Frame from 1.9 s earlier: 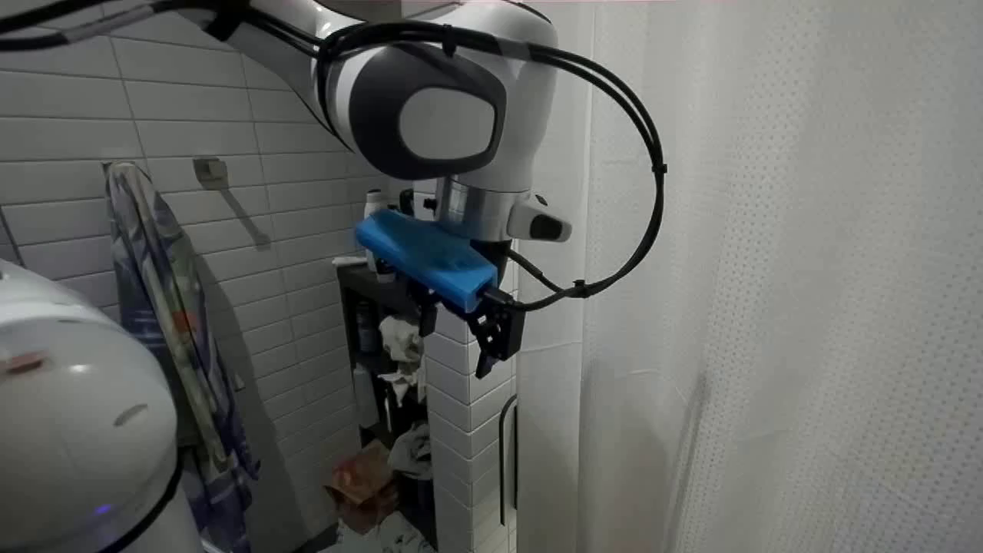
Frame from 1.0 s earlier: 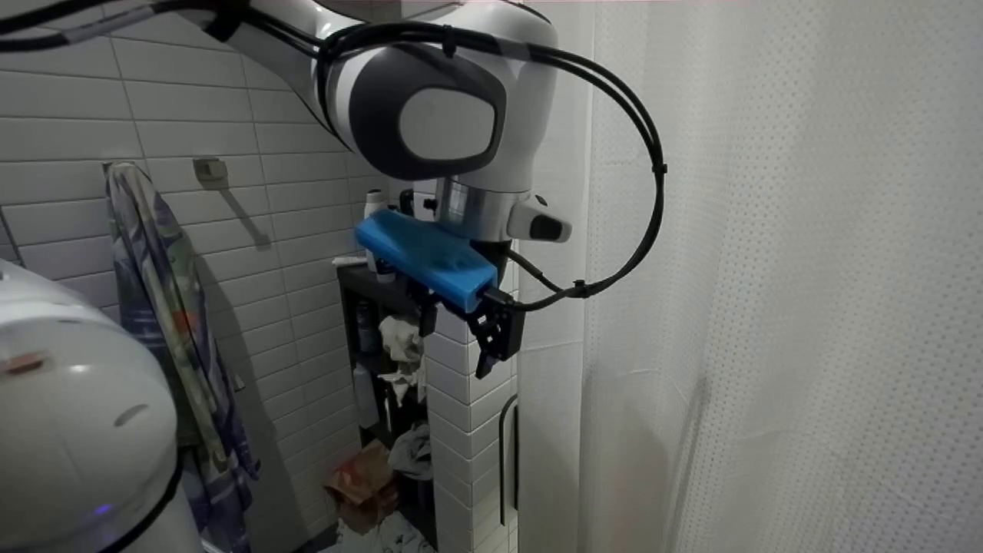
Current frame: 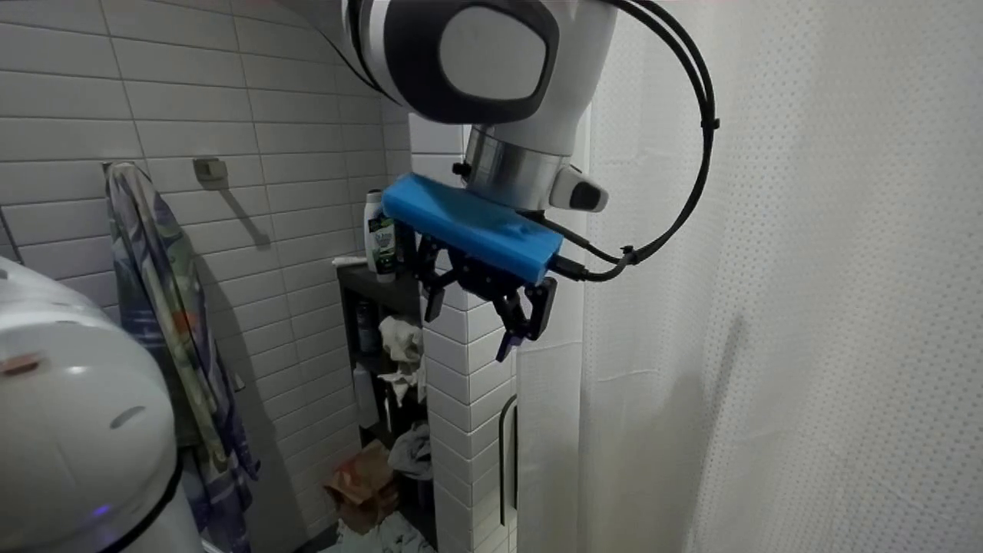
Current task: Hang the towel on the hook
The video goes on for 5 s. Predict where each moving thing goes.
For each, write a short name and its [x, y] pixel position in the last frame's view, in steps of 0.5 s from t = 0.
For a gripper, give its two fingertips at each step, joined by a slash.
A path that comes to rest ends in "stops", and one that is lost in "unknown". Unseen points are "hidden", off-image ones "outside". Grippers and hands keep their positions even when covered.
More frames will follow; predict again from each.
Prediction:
gripper: [501, 355]/[435, 320] [459, 330]/[389, 297] [352, 286]/[279, 259] [263, 248]/[182, 234] [207, 251]/[123, 253] [210, 264]/[133, 274] [241, 265]/[169, 275] [247, 265]/[175, 274] [243, 264]/[171, 274] [220, 264]/[151, 278] [218, 272]/[153, 287]

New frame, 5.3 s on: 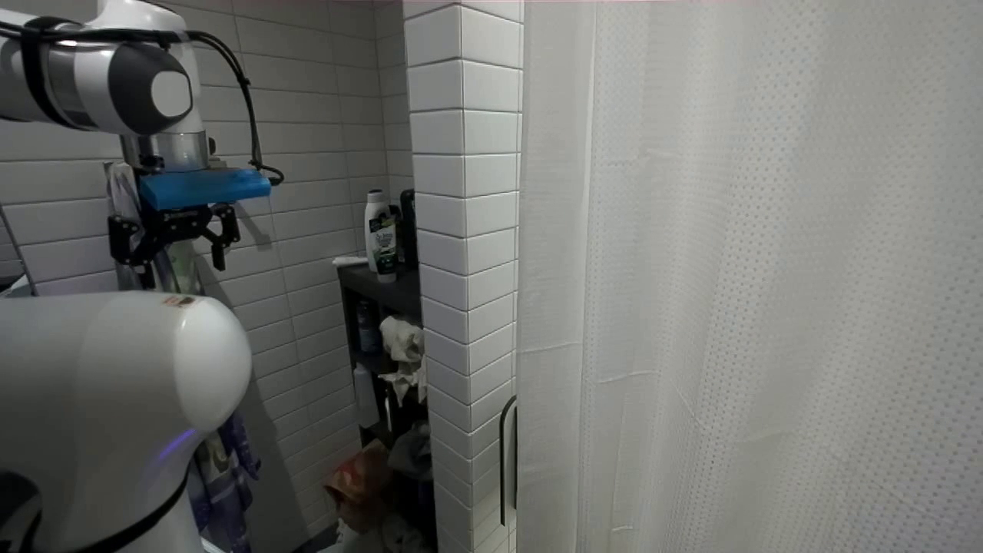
gripper: [218, 270]/[154, 286] [217, 272]/[155, 289] [217, 272]/[155, 288] [217, 272]/[155, 288] [217, 272]/[155, 288] [217, 272]/[155, 288] [217, 272]/[155, 288] [217, 272]/[155, 288] [217, 272]/[155, 288] [215, 270]/[154, 287] [196, 246]/[143, 268]

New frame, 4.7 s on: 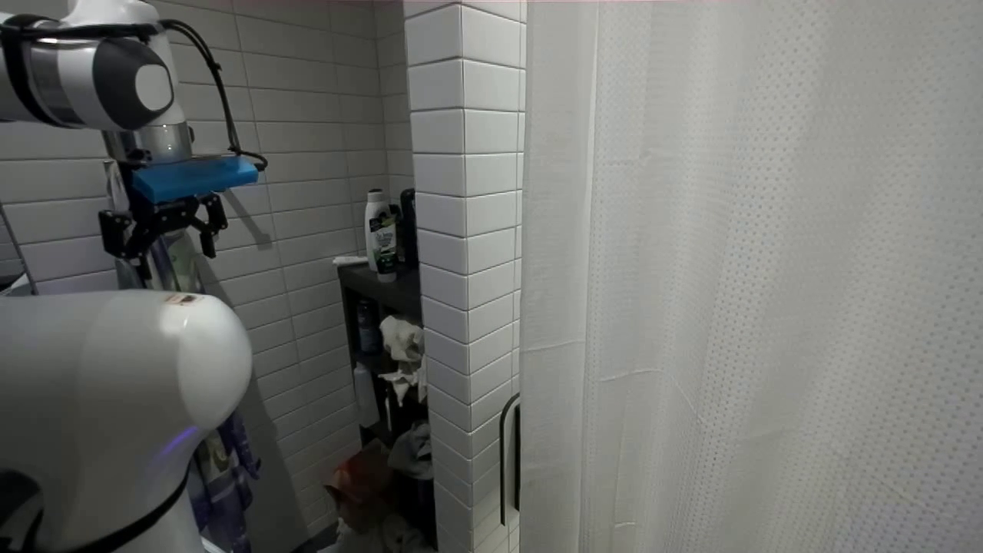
gripper: [208, 259]/[150, 278] [186, 237]/[138, 261] [156, 210]/[116, 238] [149, 185]/[107, 214] [160, 183]/[116, 210] [149, 186]/[102, 209] [155, 177]/[114, 204] [168, 173]/[129, 200] [172, 174]/[131, 199] [168, 176]/[126, 199] [168, 191]/[137, 207]

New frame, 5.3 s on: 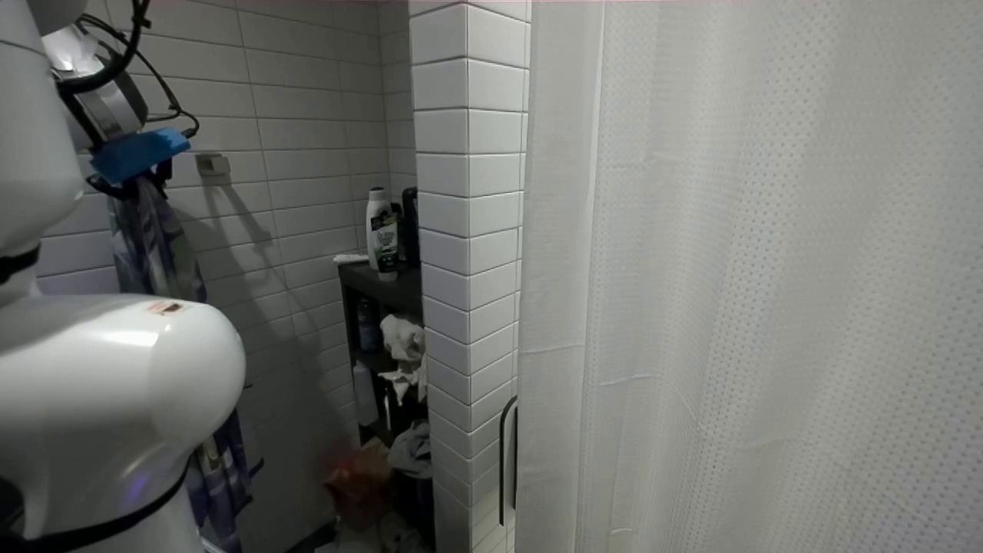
purple and green patterned towel: [183, 355] [183, 354] [178, 353] [173, 351] [177, 341] [158, 316] [144, 291] [152, 271] [165, 273] [184, 296] [202, 318]
gripper: [164, 198]/[148, 206] [152, 198]/[148, 200] [137, 188]/[133, 191] [135, 184]/[131, 187] [127, 165]/[124, 168] [110, 122]/[107, 124] [92, 70]/[89, 73] [95, 37]/[92, 40] [114, 37]/[111, 41] [139, 78]/[136, 81] [172, 104]/[168, 107]

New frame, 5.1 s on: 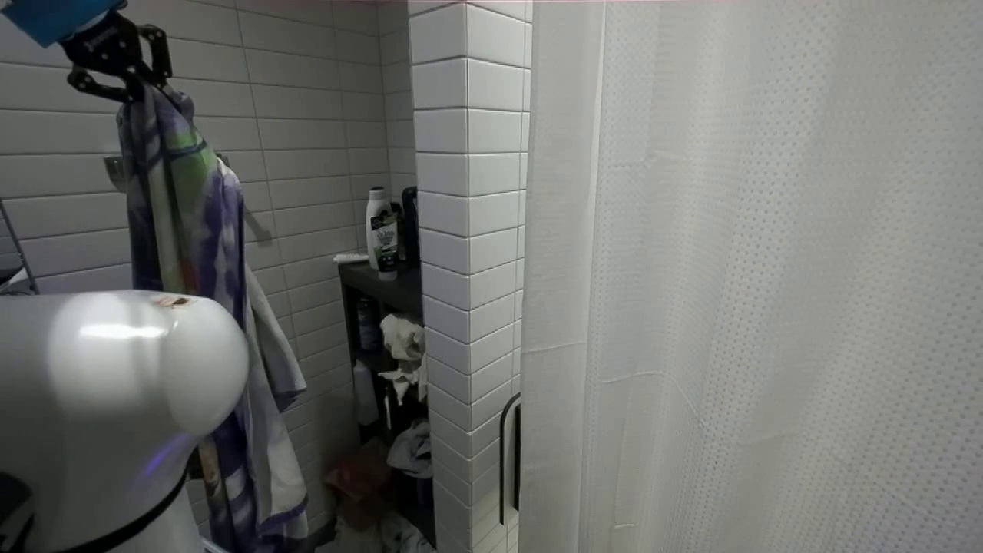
purple and green patterned towel: [207, 324] [221, 339] [191, 336] [185, 331] [181, 331] [179, 333] [177, 336] [178, 334] [181, 329] [191, 326] [183, 327]
gripper: [177, 113]/[173, 116] [179, 138]/[175, 141] [162, 138]/[159, 141] [142, 126]/[139, 129] [134, 129]/[130, 132] [128, 135]/[125, 138] [135, 149]/[131, 152] [132, 142]/[129, 144] [152, 132]/[150, 135] stops

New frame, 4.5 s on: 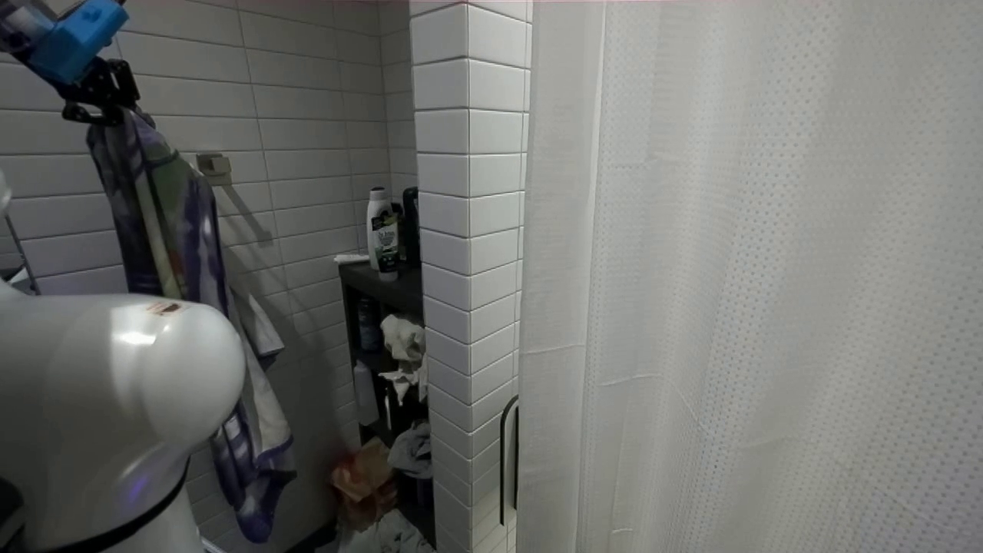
purple and green patterned towel: [192, 326] [183, 327] [180, 329] [177, 330] [180, 334] [181, 336] [183, 338] [183, 340] [181, 343] stops
gripper: [148, 129]/[146, 132] [151, 126]/[149, 129] [142, 149]/[140, 152] [154, 160]/[152, 162] [155, 158]/[153, 160] [158, 160]/[152, 167] [165, 148]/[146, 167] [167, 136]/[140, 163] [166, 134]/[139, 161] [161, 115]/[135, 144] [170, 105]/[144, 136]

